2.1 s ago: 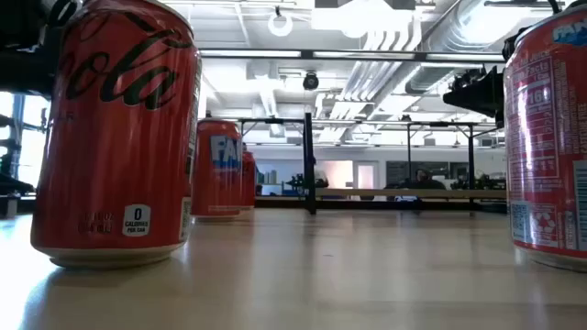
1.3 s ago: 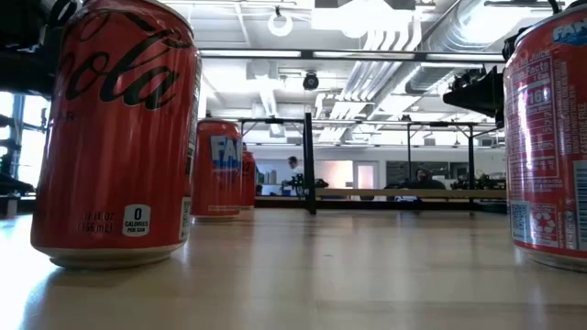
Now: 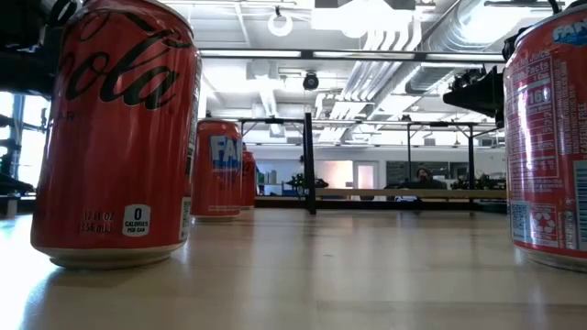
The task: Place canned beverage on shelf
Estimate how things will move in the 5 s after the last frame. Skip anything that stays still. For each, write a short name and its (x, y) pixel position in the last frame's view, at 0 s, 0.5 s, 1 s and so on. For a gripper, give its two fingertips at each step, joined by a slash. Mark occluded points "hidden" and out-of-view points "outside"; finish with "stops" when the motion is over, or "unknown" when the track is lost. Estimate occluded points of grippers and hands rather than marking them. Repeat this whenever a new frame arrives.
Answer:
robot's right gripper: (444, 100)/(444, 100) (446, 71)/(446, 71) (438, 30)/(438, 30) (432, 38)/(432, 38) (482, 20)/(477, 38) (555, 40)/(534, 59) (536, 81)/(521, 97) (532, 80)/(514, 98) (521, 53)/(506, 74) outside outside

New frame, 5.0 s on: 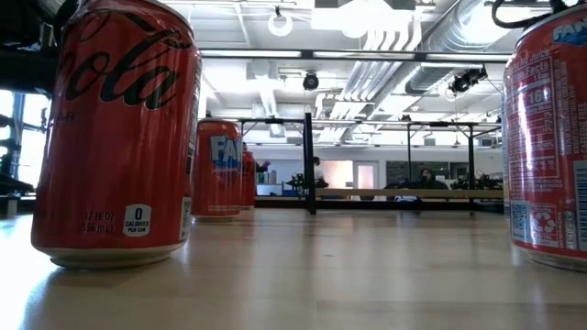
tall silver Celsius can: (533, 156) (498, 156) (496, 156) (495, 156) (490, 157) (492, 158) (491, 158) (487, 157) (487, 157) (486, 157) (483, 153)
robot's right gripper: outside (522, 117)/(522, 117) (533, 56)/(526, 74) (488, 72)/(489, 85) (477, 96)/(478, 103) (482, 82)/(481, 92) (487, 90)/(491, 108) (480, 93)/(481, 111) (479, 84)/(481, 101) (478, 93)/(480, 110) (474, 120)/(476, 128)

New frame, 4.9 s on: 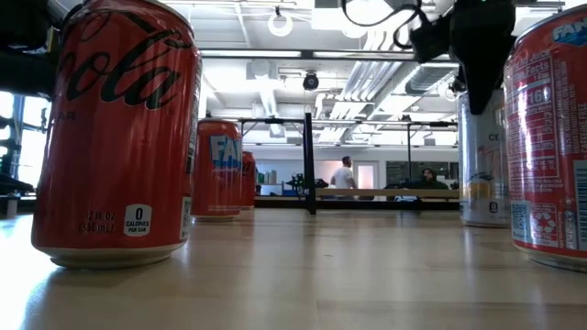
tall silver Celsius can: (486, 157) (472, 139) (426, 117) (436, 133) (447, 148) (451, 154) stops
robot's left gripper: (166, 88)/(166, 88) (166, 88)/(166, 88) (165, 86)/(165, 86) (165, 86)/(165, 86) (165, 86)/(165, 86) (165, 86)/(165, 86) (165, 85)/(165, 85) (165, 85)/(165, 85) (164, 83)/(164, 83) (166, 76)/(166, 76) (169, 87)/(169, 87)
robot's right gripper: (475, 116)/(476, 125) (460, 98)/(463, 109) (418, 94)/(425, 97) (440, 120)/(447, 121) (441, 133)/(449, 133) (442, 135)/(452, 135) (441, 136)/(455, 133) (434, 111)/(450, 108) (397, 72)/(397, 72) (385, 72)/(385, 73) (367, 75)/(367, 76)

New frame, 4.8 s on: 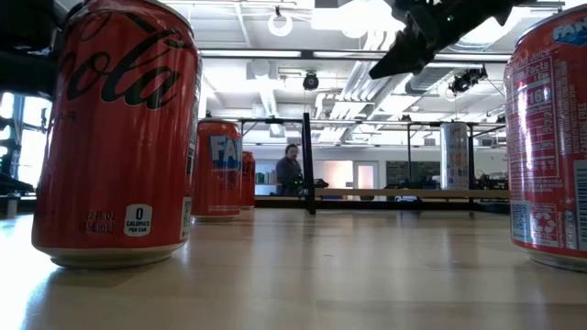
robot's left gripper: (168, 88)/(168, 88) (169, 86)/(169, 86) (166, 90)/(166, 90) (163, 101)/(163, 101) (163, 101)/(163, 101) (162, 106)/(162, 106) (161, 108)/(161, 108) stops
robot's right gripper: (369, 76)/(369, 76) (408, 39)/(408, 39) outside outside outside outside outside outside outside outside outside

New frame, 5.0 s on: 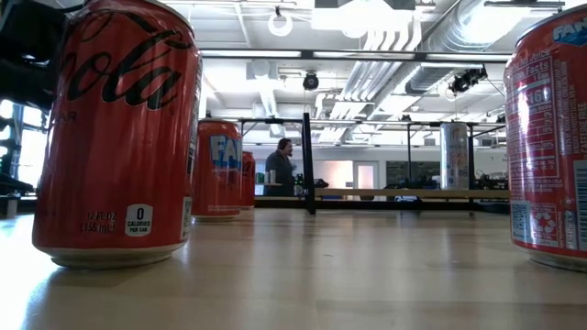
slim blue Red Bull can: hidden (442, 115) (425, 131) (411, 145) (412, 152) (413, 158) stops
robot's right gripper: outside (450, 102)/(451, 103) (415, 114)/(416, 115) (417, 135)/(418, 135) (416, 150)/(416, 150) (421, 151)/(420, 148) (421, 144)/(421, 142) (398, 115)/(404, 116) (411, 128)/(411, 128) stops

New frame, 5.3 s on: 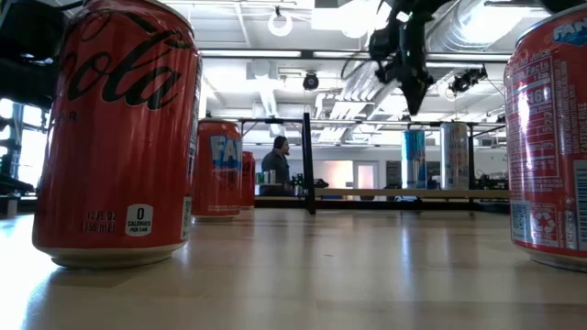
orange Fanta can: (216, 170) (216, 170) (216, 170) (220, 170) (223, 170) (228, 171) (234, 171) (234, 171) (226, 171) stops
robot's left gripper: (161, 110)/(161, 110) (166, 92)/(166, 92) (164, 100)/(164, 100) (174, 96)/(173, 92) (186, 124)/(186, 118) (215, 129)/(215, 129) (240, 111)/(240, 111) (222, 103)/(221, 86) (223, 111)/(230, 90) (226, 114)/(231, 100) (228, 120)/(232, 106)
robot's right gripper: (414, 116)/(414, 116) (384, 92)/(384, 92) (370, 93)/(370, 93) (363, 82)/(363, 82) (362, 79)/(362, 79) (362, 80)/(362, 80) (363, 72)/(363, 72) (364, 72)/(364, 72) (364, 72)/(364, 72) (357, 85)/(357, 85) (347, 90)/(347, 90)

